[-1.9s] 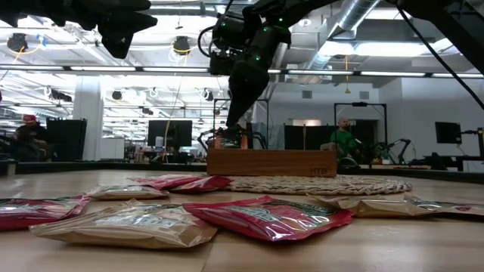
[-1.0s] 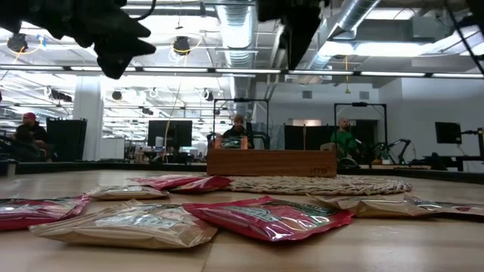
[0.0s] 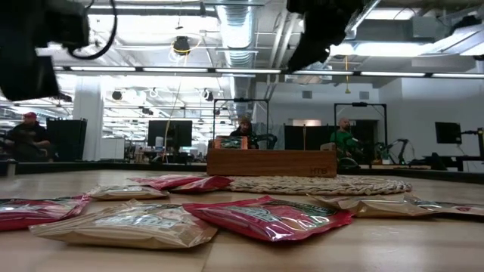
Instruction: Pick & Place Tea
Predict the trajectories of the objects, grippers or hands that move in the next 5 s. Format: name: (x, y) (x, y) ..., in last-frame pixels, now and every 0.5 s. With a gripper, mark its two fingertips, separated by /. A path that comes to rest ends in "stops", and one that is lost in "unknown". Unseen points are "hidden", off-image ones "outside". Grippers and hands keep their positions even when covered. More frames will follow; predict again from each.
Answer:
red tea packet: hidden hidden hidden hidden hidden (36, 161) (129, 96) (159, 77) (171, 83) (172, 85) (176, 81)
robot's left gripper: (30, 89)/(21, 68) outside outside outside outside (27, 163)/(26, 163) (138, 82)/(138, 82) (152, 70)/(152, 70) (160, 73)/(160, 73) stops
robot's right gripper: (290, 67)/(289, 72) (281, 42)/(282, 48) (288, 21)/(287, 30) (297, 11)/(294, 21) (294, 12)/(292, 22) (278, 8)/(278, 18) (245, 18)/(244, 31) (203, 43)/(202, 61) (178, 45)/(180, 71) (188, 49)/(191, 69) (187, 54)/(190, 70)

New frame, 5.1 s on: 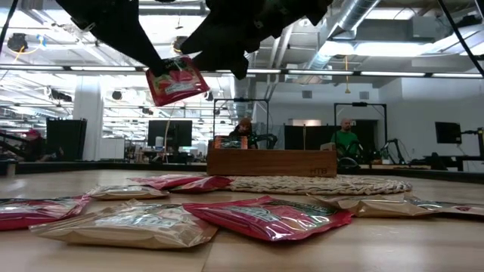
red tea packet: (177, 80) (185, 77) (194, 76) (223, 75) (255, 91) (260, 131) (265, 136) (270, 139) (274, 138) (276, 135) (279, 131)
robot's left gripper: (163, 70)/(163, 70) (172, 62)/(172, 62) (173, 46)/(174, 45) (152, 19)/(152, 12) (155, 25)/(153, 9) (171, 50)/(169, 38) (175, 48)/(172, 35) stops
robot's right gripper: (184, 50)/(187, 66) (187, 60)/(187, 61) (197, 73)/(197, 73) (235, 44)/(235, 44) (258, 89)/(258, 89) (263, 121)/(263, 121) (273, 132)/(273, 132) (281, 139)/(281, 139) (290, 145)/(290, 145) (280, 132)/(280, 132) (289, 129)/(289, 129)

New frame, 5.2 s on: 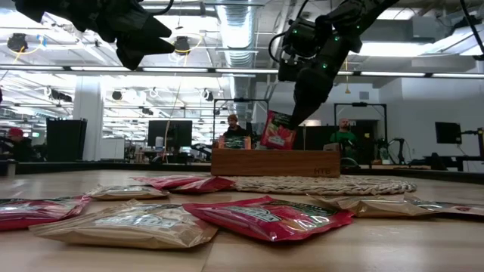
red tea packet: (280, 130) (275, 135) (271, 140) (268, 145) (270, 149) stops
robot's left gripper: (175, 48)/(171, 34) (175, 48)/(171, 34) (174, 50)/(171, 36) (173, 52)/(170, 39) (172, 53)/(169, 40) (171, 73)/(171, 59) (166, 118)/(166, 107) (93, 107)/(85, 78) (45, 102)/(35, 88) (24, 140)/(19, 134) outside
robot's right gripper: (289, 129)/(289, 129) (288, 128)/(288, 128) (281, 150)/(281, 150) (276, 141)/(276, 141) (277, 139)/(277, 139) (284, 95)/(284, 96) (305, 67)/(294, 74) (323, 78)/(308, 83) (329, 74)/(315, 80) (349, 62)/(330, 71) (362, 51)/(339, 63)

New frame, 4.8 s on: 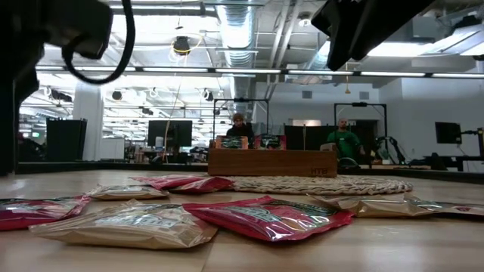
red tea packet: (32, 212) (28, 208) (60, 164) (105, 106) (155, 50) (211, 8) (238, 5) (249, 27) (261, 49) (265, 81) (267, 114)
robot's left gripper: (5, 176)/outside outside outside (44, 100)/(44, 100) (138, 20)/(138, 20) outside outside outside outside outside outside
robot's right gripper: (355, 58)/(335, 68) (363, 49)/(341, 62) (353, 44)/(332, 56) (292, 5)/(282, 23) outside outside outside outside (266, 34)/(266, 34) (266, 81)/(266, 81) (271, 106)/(271, 106)

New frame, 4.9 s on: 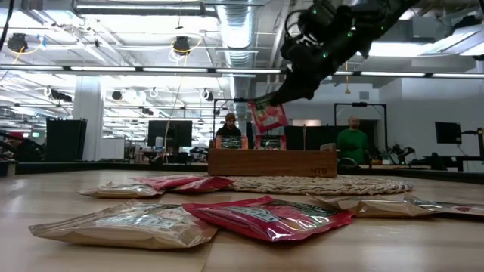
red tea packet: (267, 113) (270, 123) (270, 132) (270, 140) (271, 146) (272, 151) (272, 151) (272, 151) (272, 151) (272, 151) hidden
red tea packet: (270, 217) (270, 217) (270, 217) (270, 217) (270, 217) (270, 217) (270, 217) (270, 217) (270, 217) (269, 210) (268, 193)
tan tea packet: (130, 225) (130, 225) (130, 225) (130, 225) (130, 225) (130, 225) (130, 225) (130, 225) (130, 225) (126, 227) (115, 230)
robot's left gripper: outside (164, 18)/(162, 7) (164, 23)/(163, 12) (164, 27)/(163, 16) (164, 28)/(163, 17) (157, 71)/(158, 61) (172, 139)/(175, 132) (243, 137)/(253, 128) (255, 176)/(274, 169) (257, 192)/(277, 188) (256, 232)/(268, 232)
robot's right gripper: (270, 103)/(270, 103) (272, 115)/(272, 115) (267, 138)/(267, 138) (271, 135)/(271, 135) (274, 134)/(275, 136) (277, 96)/(276, 101) (310, 97)/(302, 103) (357, 99)/(341, 105) (396, 101)/(373, 108) (396, 101)/(374, 108) (408, 97)/(383, 105)

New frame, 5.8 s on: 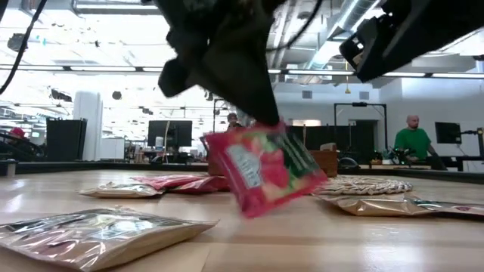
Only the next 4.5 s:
red tea packet: (265, 166) (271, 55) (293, 39) (296, 35) (295, 49) (289, 77) (285, 93) (277, 115) (271, 124) (273, 127)
robot's left gripper: (272, 124)/(272, 124) (276, 23)/(276, 23) (292, 4)/(292, 4) outside outside (193, 22)/(204, 8) (172, 58)/(182, 54) stops
robot's right gripper: (385, 64)/(362, 77) (338, 39)/(322, 54) (334, 18)/(317, 36) (321, 33)/(321, 33) (314, 34)/(314, 34) (301, 76)/(301, 76) (288, 94)/(288, 94) (281, 115)/(281, 115) stops

